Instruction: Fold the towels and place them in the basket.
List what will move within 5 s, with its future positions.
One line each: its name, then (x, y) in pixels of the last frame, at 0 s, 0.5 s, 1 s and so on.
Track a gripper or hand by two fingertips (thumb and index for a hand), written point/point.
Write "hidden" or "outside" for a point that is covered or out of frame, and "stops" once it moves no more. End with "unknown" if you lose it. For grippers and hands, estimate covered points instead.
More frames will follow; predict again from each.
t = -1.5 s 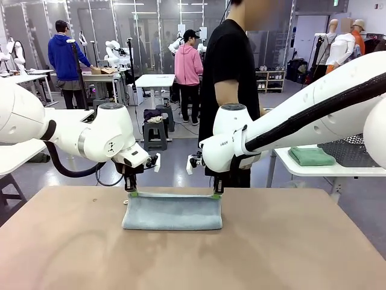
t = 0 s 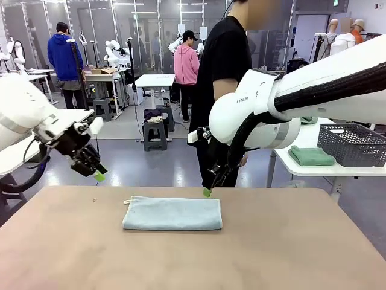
off-white towel: hidden hidden hidden (273, 105) (273, 104) hidden hidden (301, 99) (285, 123) hidden hidden
hand on the left: (245, 161)/(241, 166) outside outside outside outside outside outside (311, 80)/(316, 82) (291, 110)/(296, 115) outside outside
hand on the right: outside outside outside (268, 88)/(275, 86) (268, 87)/(273, 86) (265, 97)/(269, 100) (283, 83)/(287, 86) (294, 69)/(299, 72) outside outside outside
robot's left gripper: (101, 180)/(105, 172) (86, 182)/(94, 170) (77, 182)/(87, 169) stops
robot's right gripper: (218, 184)/(206, 194) (217, 185)/(204, 195) (223, 187)/(203, 194) (230, 206)/(204, 204) (234, 209)/(207, 204) (234, 209)/(207, 204) (234, 211)/(207, 206) (234, 213)/(207, 209) (228, 211)/(203, 207) (225, 212)/(205, 209) (226, 213)/(207, 210)

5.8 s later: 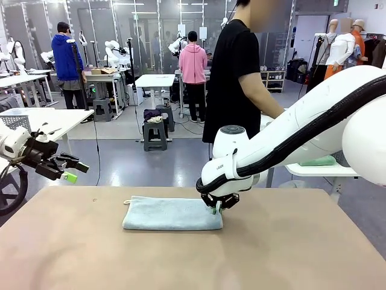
light blue towel: (173, 214) (174, 214) (176, 214) (197, 212) (200, 211) (189, 212) (182, 213) (179, 212) stops
robot's right gripper: (218, 213)/(217, 213) (217, 213)/(216, 213) (220, 210)/(219, 210) (242, 200)/(241, 200) (237, 194)/(236, 194) (208, 191)/(207, 191) (181, 198)/(180, 198) (172, 195)/(171, 195) (164, 198)/(161, 198) (164, 196)/(151, 190) (186, 198)/(170, 193)

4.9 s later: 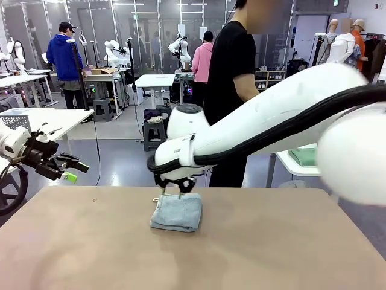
robot's right gripper: (177, 197)/(163, 192) (208, 203)/(192, 199) (208, 205)/(192, 200) (208, 205)/(192, 200) (208, 205)/(192, 200) (207, 206)/(191, 201) (205, 213)/(190, 208) (203, 215)/(188, 210) (198, 214)/(191, 212) (194, 213)/(193, 213) (194, 213)/(193, 212)

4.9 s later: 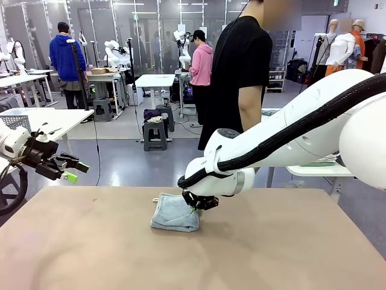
light blue towel: (176, 213) (176, 213) (222, 210) (264, 206) (287, 204) (291, 205) stops
green towel: hidden hidden hidden (300, 117) (302, 112) (295, 103) (278, 100) (260, 112) (237, 133) (214, 155) (200, 156)
hand on the left: outside outside outside (236, 149)/(228, 152) (250, 142)/(244, 148) (273, 116)/(272, 121) (279, 92)/(281, 96) (261, 103)/(263, 107) (229, 127)/(230, 131) (198, 150)/(197, 155) (176, 139)/(174, 145)
hand on the right: outside outside (278, 112)/(284, 112) (285, 119)/(291, 119) (293, 107)/(297, 105) (291, 82)/(296, 79) (281, 73)/(287, 70) (269, 83)/(275, 82) (249, 104)/(254, 104) (230, 125)/(233, 127) (224, 127)/(227, 130)
robot's right gripper: (194, 213)/(193, 212) (195, 213)/(193, 213) (235, 205)/(233, 205) (288, 199)/(287, 199) (306, 198)/(303, 198) (314, 198)/(300, 196) (321, 183)/(302, 182) (341, 154)/(317, 151) (348, 152)/(322, 148) stops

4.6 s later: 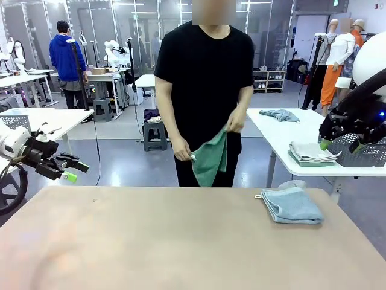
green towel: (210, 159) (197, 155) (186, 152) (177, 171) (171, 242) stops
hand on the left: (191, 155)/(191, 159) (173, 135)/(170, 141) (151, 113)/(147, 121) (126, 112)/(118, 118) (130, 198)/(119, 203) (137, 207)/(127, 211) (138, 203)/(129, 207) (163, 185)/(158, 189) (215, 161)/(213, 166) (238, 159)/(234, 165) (254, 164)/(247, 169)
hand on the right: (226, 129)/(229, 131) (224, 127)/(226, 130) (224, 121)/(227, 125) (230, 122)/(238, 129) (223, 194)/(227, 198) (218, 205)/(224, 206) (220, 204)/(227, 204) (236, 179)/(239, 182) (237, 165)/(240, 169) outside outside
robot's left gripper: (76, 180)/(87, 170) (76, 180)/(87, 170) (76, 180)/(87, 170) (76, 180)/(87, 170) (76, 180)/(87, 170) (76, 180)/(87, 170) (76, 180)/(87, 170) (76, 180)/(87, 170) (76, 180)/(87, 170) (76, 180)/(87, 169) (79, 159)/(90, 146)
robot's right gripper: (348, 151)/(323, 147) (348, 151)/(323, 147) (348, 151)/(323, 147) (348, 151)/(323, 147) (348, 151)/(323, 147) (348, 151)/(323, 147) (348, 151)/(323, 147) (348, 151)/(323, 147) (348, 151)/(323, 147) (350, 151)/(322, 147) (324, 128)/(294, 133)

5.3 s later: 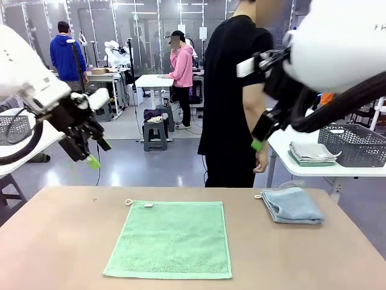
gray-blue towel: hidden hidden hidden hidden hidden (272, 119) (271, 112) (270, 100) (269, 102) (267, 111) (266, 112)
hand on the left: (264, 167)/(255, 172) (269, 168)/(263, 172) outside outside outside (279, 111)/(276, 117) (278, 103)/(277, 109) (276, 90)/(278, 95) (276, 96)/(275, 101) (273, 111)/(268, 118) (270, 109)/(268, 116)
hand on the right: outside outside outside outside outside (268, 95)/(273, 96) (270, 88)/(275, 88) (274, 75)/(279, 74) (275, 76)/(280, 74) (274, 84)/(280, 82) (273, 84)/(278, 82)
robot's left gripper: (96, 165)/(108, 149) (107, 192)/(120, 169) (104, 204)/(117, 179) (104, 204)/(116, 179) (97, 224)/(106, 196) (92, 259)/(101, 230) (107, 275)/(115, 244) (108, 276)/(116, 245) (110, 276)/(119, 246) (109, 282)/(119, 252) (107, 288)/(118, 258)
robot's right gripper: (283, 129)/(259, 144) (254, 161)/(246, 187) (250, 174)/(248, 202) (250, 173)/(248, 202) (240, 203)/(240, 236) (228, 233)/(227, 267) (221, 253)/(220, 286) (220, 256)/(220, 289) (223, 258)/outside (223, 262)/outside (226, 265)/outside

